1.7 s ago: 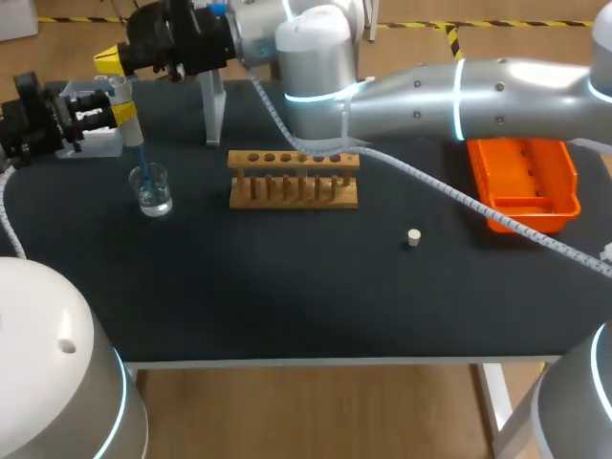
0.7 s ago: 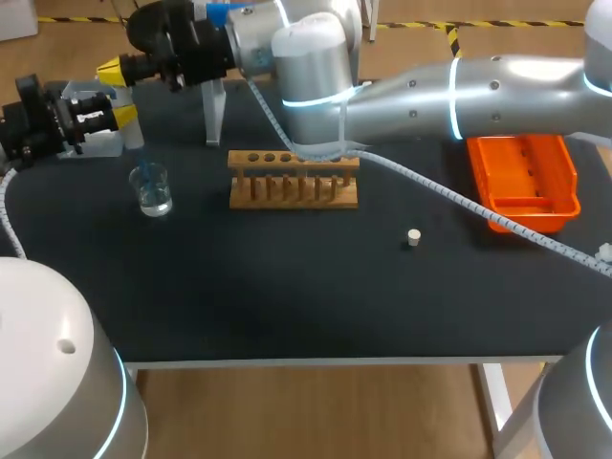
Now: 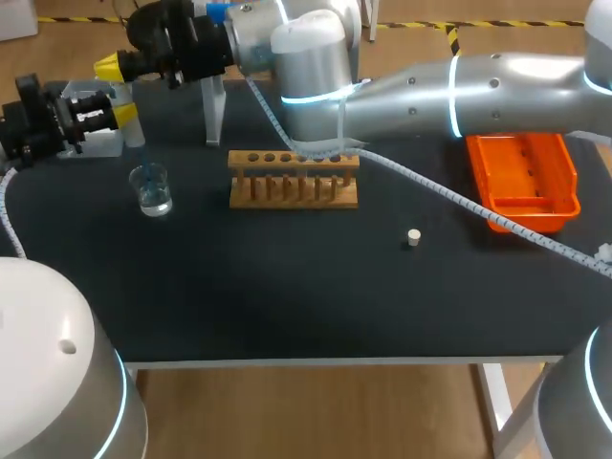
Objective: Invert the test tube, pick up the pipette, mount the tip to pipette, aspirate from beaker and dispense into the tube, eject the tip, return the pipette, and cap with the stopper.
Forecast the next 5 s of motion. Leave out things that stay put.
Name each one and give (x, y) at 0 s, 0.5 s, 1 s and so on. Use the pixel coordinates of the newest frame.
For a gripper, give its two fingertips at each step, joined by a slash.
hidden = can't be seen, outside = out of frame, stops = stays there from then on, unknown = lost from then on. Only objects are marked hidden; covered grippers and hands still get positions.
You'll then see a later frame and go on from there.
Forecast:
robot's right gripper: (93, 74)/(93, 74) (107, 41)/(106, 24) (185, 62)/(184, 25) (267, 82)/(266, 46) (314, 101)/(311, 66) (315, 125)/(310, 88) (309, 134)/(306, 100) (298, 140)/(297, 106) (292, 147)/(293, 112) (288, 147)/(289, 112) (284, 146)/(285, 111)

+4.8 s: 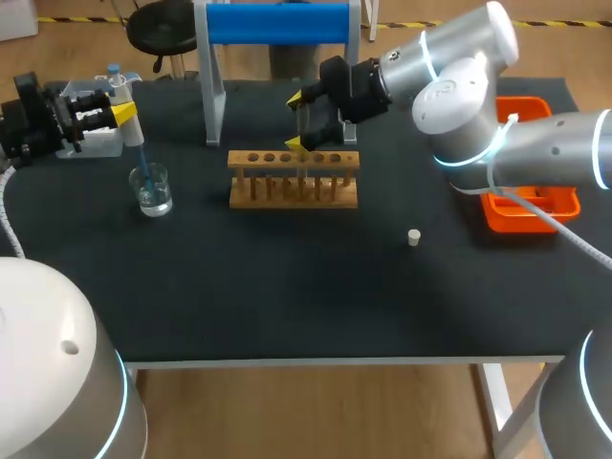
white and blue pipette: (126, 116) (126, 116) (126, 116) (128, 110) (138, 81) (147, 52) (212, 23) (266, 10) (290, 0) (297, 0) (297, 0)
translucent blue pipette tip: (150, 188) (150, 188) (150, 188) (151, 184) (155, 165) (159, 145) (223, 125) (272, 114) (292, 94) (297, 90) (297, 90)
robot's left gripper: (130, 95)/(134, 103) (130, 95)/(134, 103) (130, 95)/(134, 103) (131, 94)/(135, 103) (134, 71)/(138, 80) (154, 29)/(158, 38) outside/(222, 3) outside outside outside outside

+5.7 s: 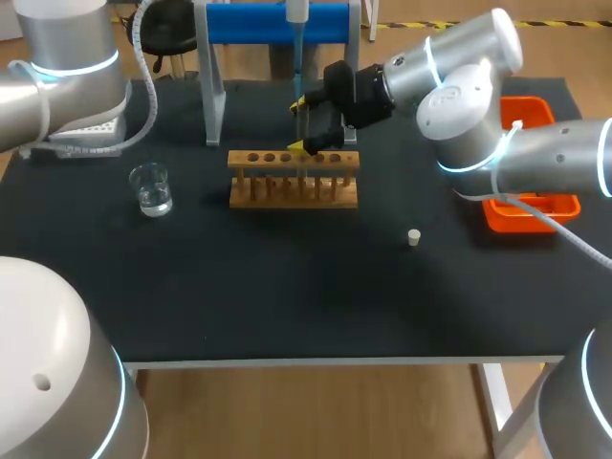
translucent blue pipette tip: (297, 90) (297, 90) (297, 90) (298, 88) (300, 88) (301, 93) (298, 98) (301, 97) (304, 97) (302, 100) (300, 102)

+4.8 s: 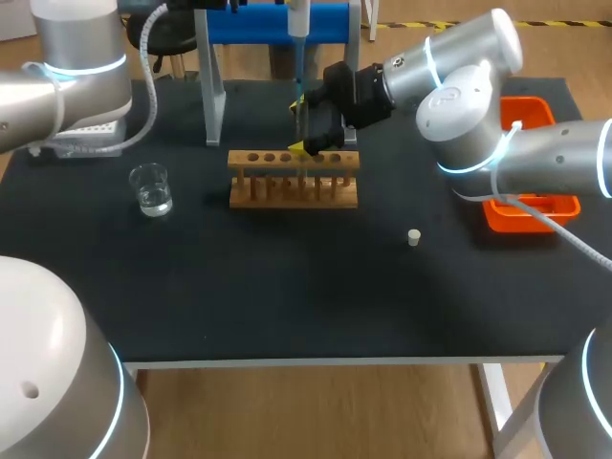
white and blue pipette: (298, 0) (300, 4) (302, 10) (302, 13) (302, 18) (302, 22) stops
translucent blue pipette tip: (299, 100) (302, 105) (304, 110) (305, 114) (306, 118) (306, 121) stops
robot's left gripper: outside outside outside outside/(314, 0) outside/(316, 5) (313, 1)/(313, 8) stops
robot's right gripper: (288, 150)/(288, 114) (288, 150)/(288, 114) (288, 150)/(288, 114) (288, 150)/(288, 114) (288, 150)/(288, 114) (288, 150)/(289, 114) (288, 150)/(289, 114) (288, 150)/(288, 114) (288, 150)/(288, 114) (296, 145)/(297, 109) (322, 142)/(323, 106)

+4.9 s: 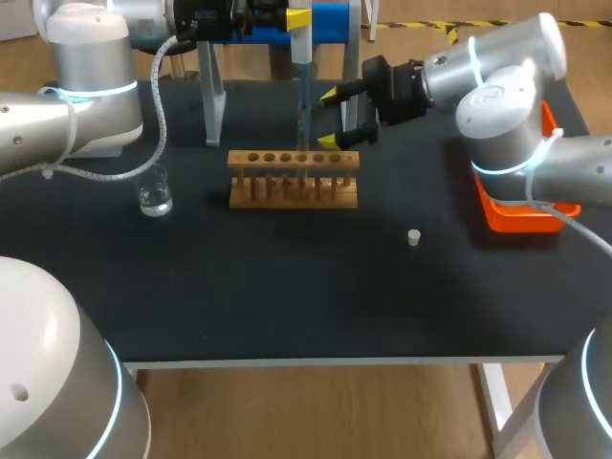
robot's right gripper: (317, 142)/(319, 106) (341, 124)/(347, 89) (352, 89)/(360, 55) (360, 44)/(369, 7) (353, 9)/outside outside outside outside outside outside outside

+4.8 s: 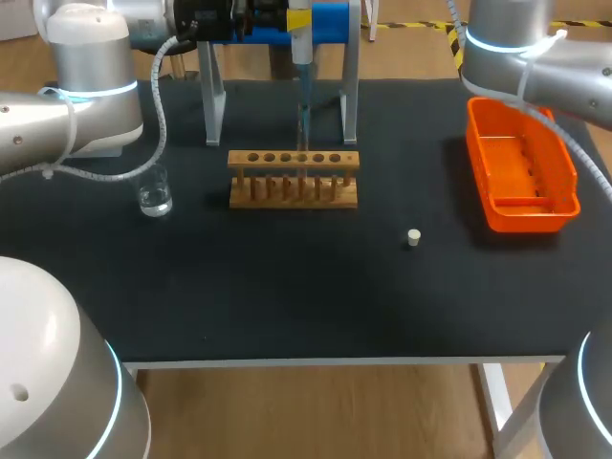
robot's right gripper: outside outside outside outside outside outside (366, 34)/outside (365, 91)/(361, 54) (342, 119)/(339, 85) (318, 138)/(319, 105) (299, 144)/(301, 111)

